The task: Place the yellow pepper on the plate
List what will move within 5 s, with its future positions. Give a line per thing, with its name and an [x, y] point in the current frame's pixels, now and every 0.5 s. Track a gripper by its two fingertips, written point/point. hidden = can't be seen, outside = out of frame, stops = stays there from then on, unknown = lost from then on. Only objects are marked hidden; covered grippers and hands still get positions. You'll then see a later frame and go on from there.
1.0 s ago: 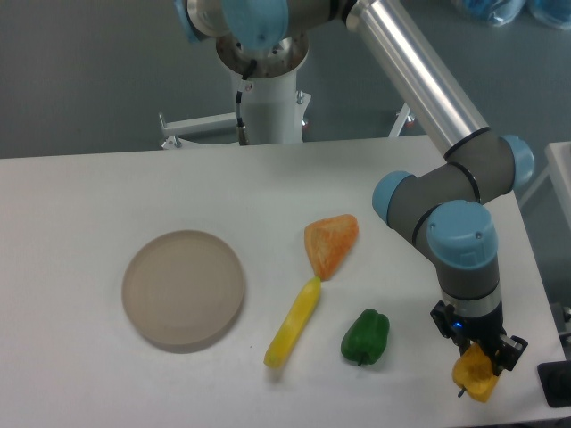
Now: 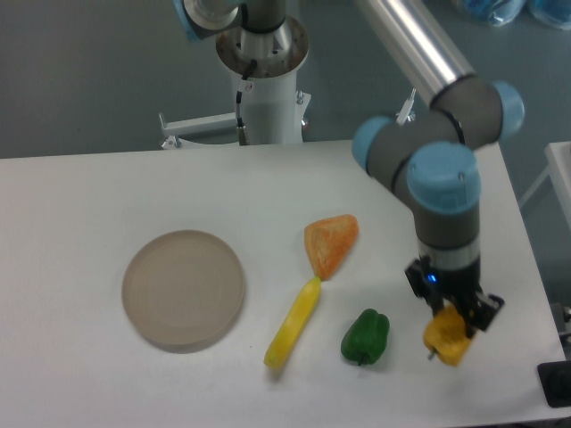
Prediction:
yellow pepper: [448, 335] [373, 280] [258, 271] [219, 278] [197, 282] stops
gripper: [470, 338]/[449, 326] [389, 275]/[369, 265] [268, 265]/[247, 260] [221, 276]/[202, 272] [207, 280]/[189, 274] [208, 278]/[191, 270] [208, 279]/[189, 271] [218, 281]/[179, 264] [230, 281]/[185, 265] [454, 262]/[401, 248] [455, 262]/[401, 249]

